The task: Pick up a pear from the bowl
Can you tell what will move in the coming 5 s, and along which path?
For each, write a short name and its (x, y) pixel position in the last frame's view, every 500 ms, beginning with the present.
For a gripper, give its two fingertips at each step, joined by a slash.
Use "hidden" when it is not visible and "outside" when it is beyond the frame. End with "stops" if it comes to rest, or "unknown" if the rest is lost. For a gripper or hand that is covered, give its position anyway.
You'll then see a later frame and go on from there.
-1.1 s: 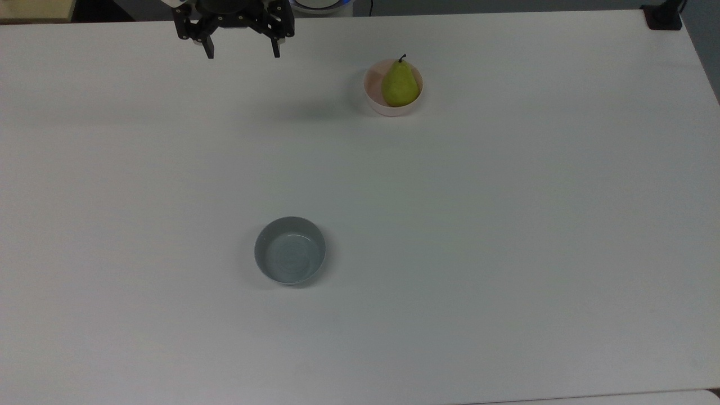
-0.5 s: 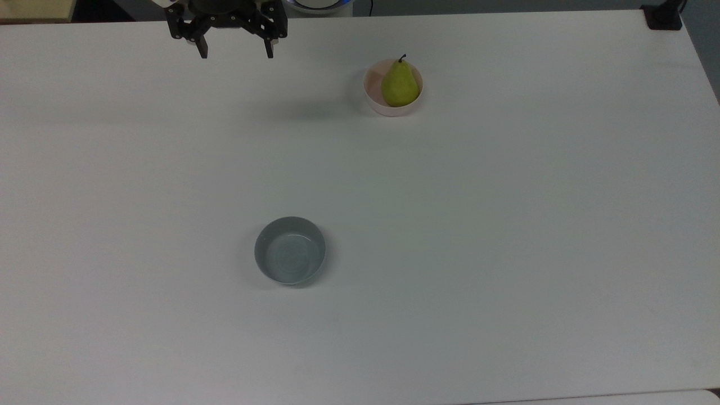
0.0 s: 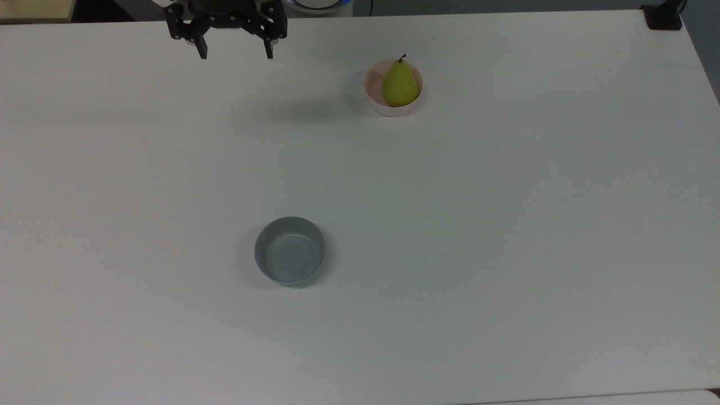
green pear: (401, 84) (401, 84) (401, 84) (401, 84) (401, 84) (401, 84) (401, 84) (401, 84) (401, 84) (402, 84) (395, 65)
gripper: (210, 56)/(268, 55) (209, 48)/(268, 46) (230, 14)/(287, 9) (299, 4)/outside (346, 15)/(396, 0) (378, 44)/(423, 29) (388, 68)/(429, 55) (387, 81)/(426, 68) (388, 86)/(419, 74) (391, 87)/(416, 77) (387, 73)/(414, 63)

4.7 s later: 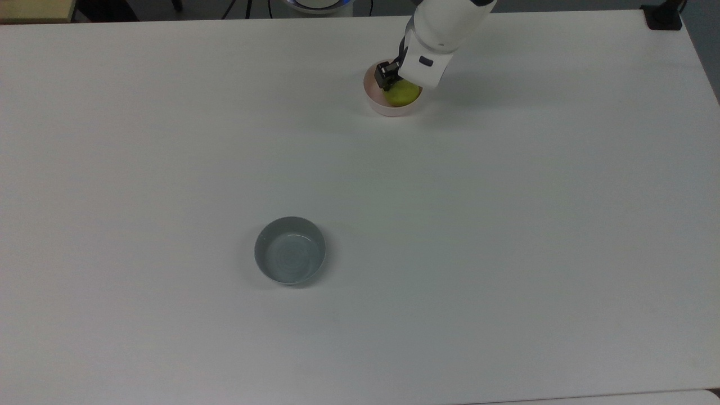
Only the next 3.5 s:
green pear: (403, 83) (387, 50) (361, 40) (301, 104) (292, 146) (303, 156) stops
gripper: (391, 85)/(417, 75) (372, 49)/(402, 39) (345, 37)/(377, 27) (281, 106)/(315, 102) (278, 144)/(310, 140) (286, 153)/(324, 146) (263, 142)/(314, 136) (200, 79)/(260, 82)

